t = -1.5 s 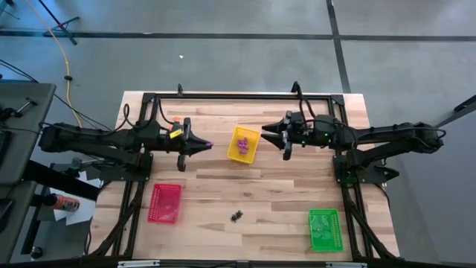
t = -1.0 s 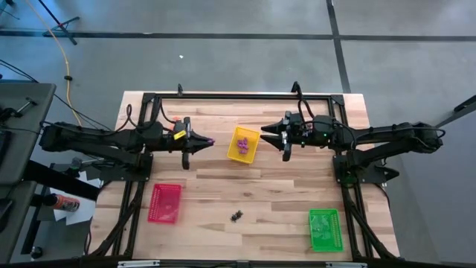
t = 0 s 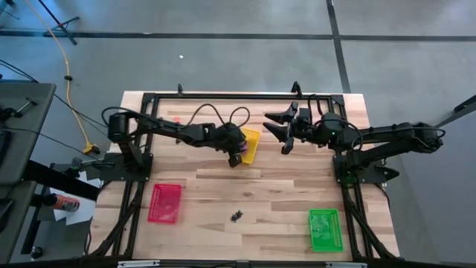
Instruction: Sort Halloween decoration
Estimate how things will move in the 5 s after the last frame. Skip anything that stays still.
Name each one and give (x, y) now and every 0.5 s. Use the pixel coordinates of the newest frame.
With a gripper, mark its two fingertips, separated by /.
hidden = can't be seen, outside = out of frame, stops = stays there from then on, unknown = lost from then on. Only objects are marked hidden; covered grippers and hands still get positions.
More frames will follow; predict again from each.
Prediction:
robot's left gripper: (243, 149)/(243, 150) (241, 150)/(243, 153) (241, 133)/(244, 140) (224, 119)/(226, 127) (219, 120)/(221, 128) (219, 122)/(221, 130) (220, 123)/(221, 132) (220, 124)/(221, 132) (219, 124)/(221, 133) (214, 118)/(216, 127) (209, 111)/(212, 119)
robot's right gripper: (263, 123)/(265, 115) (263, 123)/(265, 115) (263, 123)/(265, 115) (262, 129)/(263, 122) (272, 117)/(278, 115) (309, 130)/(316, 130) (310, 142)/(317, 143) (310, 139)/(317, 141) (313, 139)/(313, 139) (305, 128)/(305, 128) (282, 97)/(282, 97)

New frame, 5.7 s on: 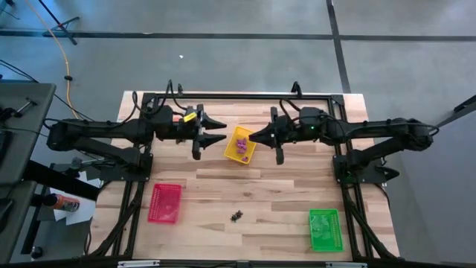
robot's right gripper: (250, 138)/(250, 137) (250, 136)/(250, 136) (282, 201)/(282, 201) (322, 236)/(322, 236) (322, 226)/(322, 226) (319, 228)/(319, 228) (318, 229)/(318, 229) (321, 228)/(321, 227) (321, 230)/(321, 222) (324, 232)/(324, 223) (324, 223)/(326, 213)

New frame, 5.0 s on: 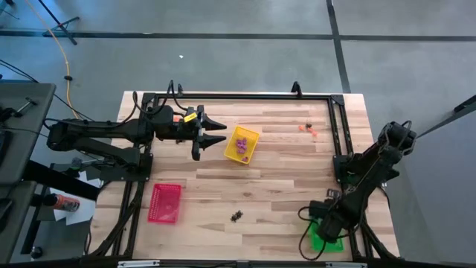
robot's left gripper: (227, 128)/(226, 137) (227, 128)/(226, 137) (227, 128)/(226, 137) (227, 128)/(226, 137) (227, 128)/(226, 137) (227, 127)/(227, 136) (226, 124)/(227, 134) (221, 123)/(221, 133) (221, 123)/(221, 133) (212, 101)/(217, 109) (182, 120)/(188, 123)
robot's right gripper: (324, 223)/(326, 213) (319, 226)/(322, 217) (324, 226)/(326, 216) (333, 234)/(331, 224) (334, 219)/(333, 218) (306, 211)/(306, 211) (255, 157)/(255, 157) (240, 130)/(240, 130) stops

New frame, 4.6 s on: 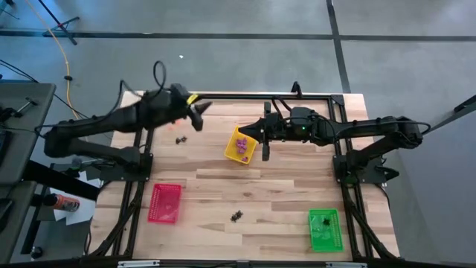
black spider decoration: (184, 139) (184, 139) hidden hidden hidden hidden (211, 114) (213, 122) (215, 130) stops
robot's left gripper: (205, 96)/(210, 102) (181, 126)/(187, 129) (182, 136)/(187, 139) (181, 139)/(186, 142) (182, 139)/(186, 141) (184, 135)/(187, 137) (207, 118)/(210, 119) (214, 127)/(213, 130) (217, 128)/(217, 131) stops
robot's right gripper: (239, 130)/(239, 130) (240, 130)/(240, 130) (240, 130)/(240, 130) (240, 130)/(240, 130) (240, 130)/(240, 130) (240, 130)/(240, 130) (240, 130)/(240, 130) (240, 128)/(240, 128) (235, 126)/(238, 116) (218, 137)/(222, 118) (215, 139)/(218, 119)

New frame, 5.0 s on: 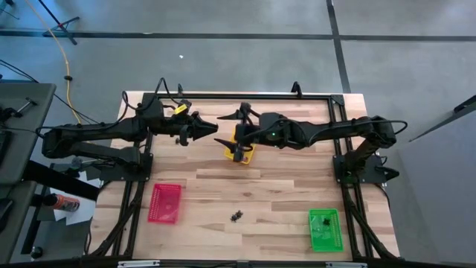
black spider decoration: (216, 128) (217, 128) (218, 128) (219, 128) (219, 128) (219, 128) (219, 127) (201, 132) (177, 138) (168, 140) (168, 140)
robot's left gripper: (218, 128)/(217, 130) (218, 128)/(218, 130) (221, 128)/(220, 130) (221, 128)/(220, 130) (221, 128)/(220, 130) (221, 128)/(220, 130) (221, 127)/(220, 130) (216, 118)/(215, 122) (215, 118)/(214, 122) (214, 113)/(213, 117) (177, 121)/(184, 123)
robot's right gripper: (215, 139)/(218, 119) (215, 136)/(218, 120) (214, 136)/(217, 120) (214, 136)/(217, 120) (215, 132)/(217, 120) (215, 132)/(217, 121) (215, 132)/(217, 121) (215, 131)/(217, 121) (216, 129)/(218, 119) (223, 116)/(227, 107) (243, 117)/(248, 110)

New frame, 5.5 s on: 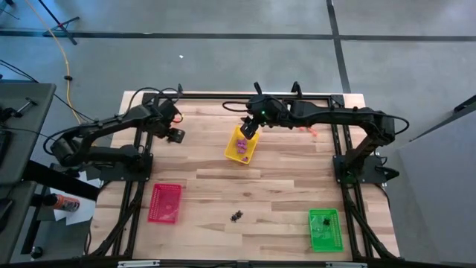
robot's left gripper: (166, 135)/(173, 138) (164, 140)/(171, 144) (165, 139)/(172, 143) (167, 138)/(174, 142) (169, 140)/(172, 142) (171, 139)/(172, 140) (171, 137)/(172, 138) (165, 139)/(171, 141) (162, 145)/(169, 144) (166, 141)/(173, 139) (169, 136)/(175, 134)

